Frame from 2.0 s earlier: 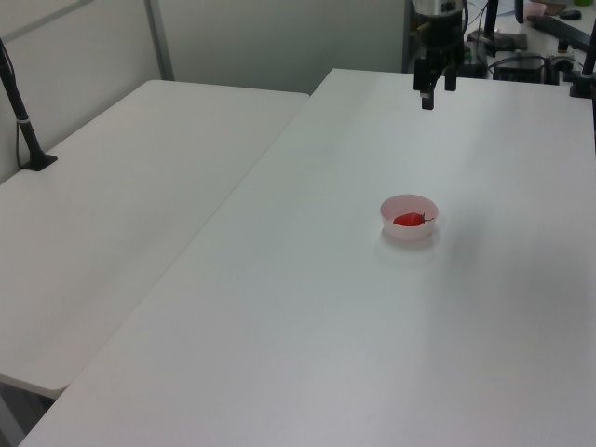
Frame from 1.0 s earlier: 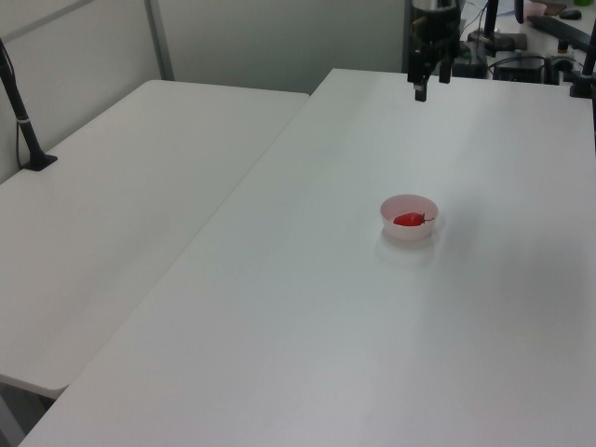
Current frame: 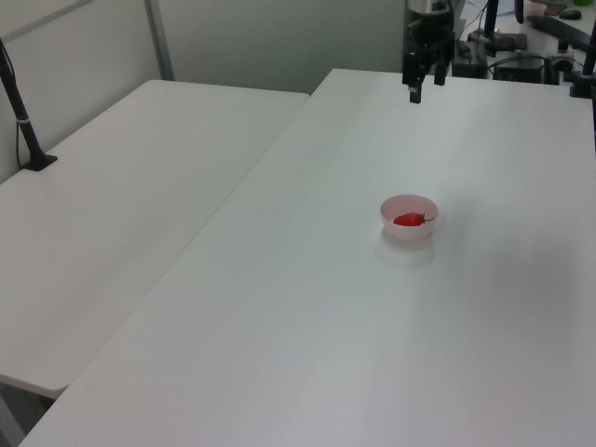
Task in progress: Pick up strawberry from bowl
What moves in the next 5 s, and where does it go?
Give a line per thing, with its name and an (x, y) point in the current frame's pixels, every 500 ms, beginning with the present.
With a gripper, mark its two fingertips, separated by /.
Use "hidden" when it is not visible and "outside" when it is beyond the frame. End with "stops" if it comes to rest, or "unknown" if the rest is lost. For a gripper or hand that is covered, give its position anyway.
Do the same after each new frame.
gripper: (438, 86)/(416, 102) (437, 91)/(416, 108) (429, 131)/(414, 152) (417, 175)/(408, 198) (416, 201)/(410, 224) (415, 214)/(410, 235) (414, 216)/(410, 234) (412, 209)/(408, 226) (413, 204)/(409, 222) (423, 213)/(420, 231) (424, 216)/(422, 230)

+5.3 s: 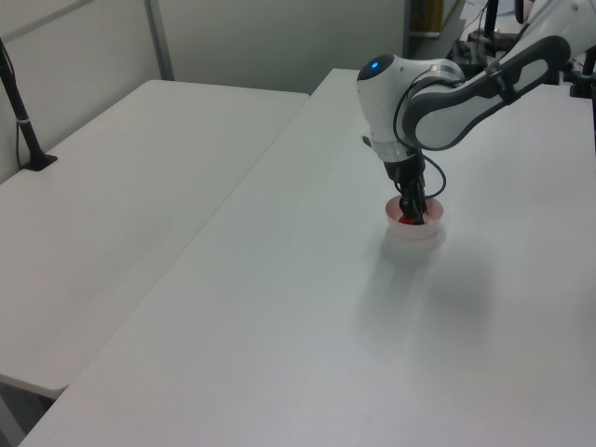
red strawberry: (413, 221) (410, 218) (409, 219) (409, 220) (408, 222) (402, 222) (397, 217) (390, 202) (387, 175) (429, 163) (485, 161)
gripper: (422, 212)/(420, 227) (414, 185)/(410, 198) (419, 183)/(415, 200) (410, 197)/(405, 219) (406, 208)/(404, 230) (409, 217)/(408, 234) (407, 216)/(406, 229) (402, 205)/(401, 216) (395, 177)/(393, 188) (419, 149)/(416, 159) (427, 151)/(423, 166)

